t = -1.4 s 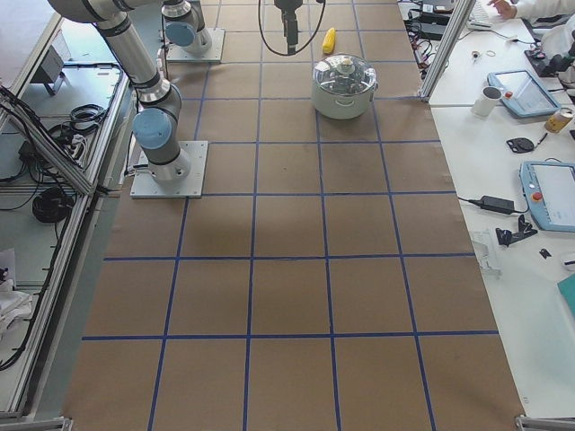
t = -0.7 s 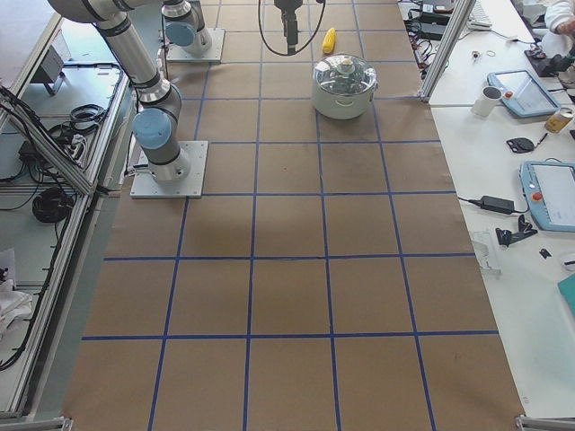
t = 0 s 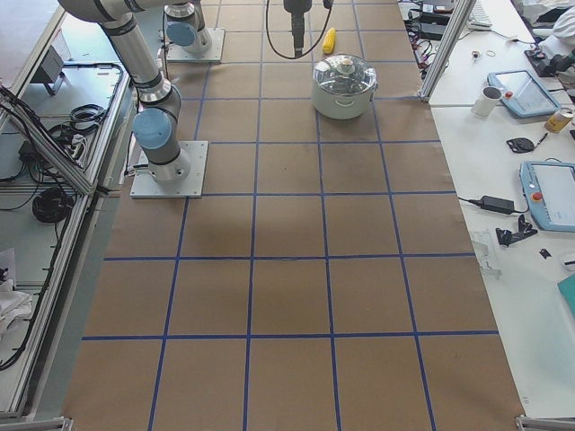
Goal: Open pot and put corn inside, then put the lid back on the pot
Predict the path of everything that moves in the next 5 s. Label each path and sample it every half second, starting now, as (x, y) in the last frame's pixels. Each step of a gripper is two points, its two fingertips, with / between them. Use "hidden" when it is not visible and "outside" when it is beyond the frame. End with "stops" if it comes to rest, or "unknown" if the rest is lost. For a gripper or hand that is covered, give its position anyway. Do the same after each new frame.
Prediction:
glass pot lid: (345, 74) (345, 74) (345, 74) (345, 74) (345, 73) (346, 70) (346, 67) (337, 63) (318, 59) (301, 55) (300, 55)
yellow corn cob: (329, 40) (329, 40) (329, 40) (329, 40) (329, 40) (329, 40) (329, 40) (329, 40) (329, 40) (329, 39) (336, 24)
left gripper: (298, 57)/(298, 49) (319, 60)/(319, 53) (340, 64)/(339, 57) (350, 70)/(349, 62) (350, 70)/(349, 64) (351, 67)/(350, 61) (352, 63)/(351, 58) (343, 58)/(342, 54) (324, 53)/(324, 48) (307, 48)/(307, 43) (306, 48)/(306, 43)
right gripper: outside outside outside outside outside outside outside outside outside (323, 35)/(336, 37) (331, 20)/(342, 21)

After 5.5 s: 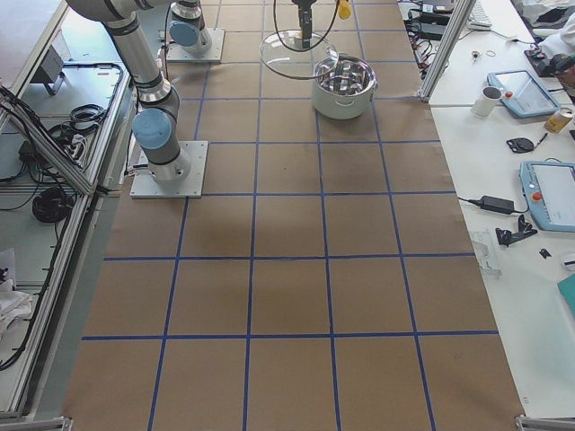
glass pot lid: (299, 55) (298, 55) (298, 55) (298, 55) (298, 55) (298, 55) (303, 57) (309, 61) (325, 61) (344, 59) (345, 64)
yellow corn cob: (344, 7) (355, 21) (355, 43) (353, 64) (352, 71) (349, 77) (346, 81) (343, 84) stops
left gripper: (305, 48)/(305, 43) (305, 48)/(305, 43) (305, 48)/(305, 43) (305, 48)/(305, 43) (305, 48)/(305, 43) (305, 48)/(305, 43) (309, 50)/(309, 46) (316, 54)/(316, 49) (331, 54)/(331, 50) (349, 54)/(348, 49) (351, 59)/(350, 54)
right gripper: (340, 4)/(349, 4) (348, 16)/(358, 16) (348, 38)/(358, 38) (347, 58)/(357, 58) (346, 63)/(360, 63) (342, 64)/(362, 64) outside outside outside outside outside

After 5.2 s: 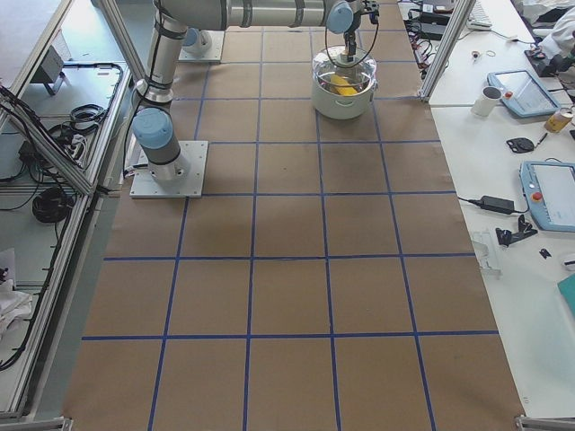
left gripper: (350, 61)/(349, 57) (349, 64)/(348, 60) (348, 67)/(347, 62) (348, 68)/(347, 63) (349, 68)/(348, 64) (350, 69)/(349, 64) (351, 70)/(350, 64) (351, 70)/(350, 62) (352, 69)/(351, 61) (334, 58)/(333, 51) (314, 55)/(314, 48)

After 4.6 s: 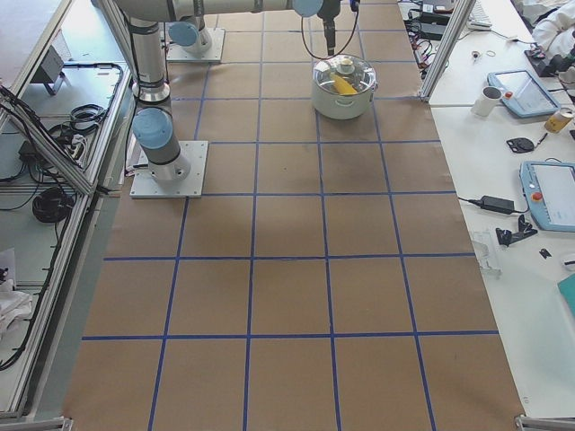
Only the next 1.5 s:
left gripper: (331, 56)/(330, 48) (311, 55)/(310, 48) (291, 54)/(291, 47) (279, 54)/(279, 47)

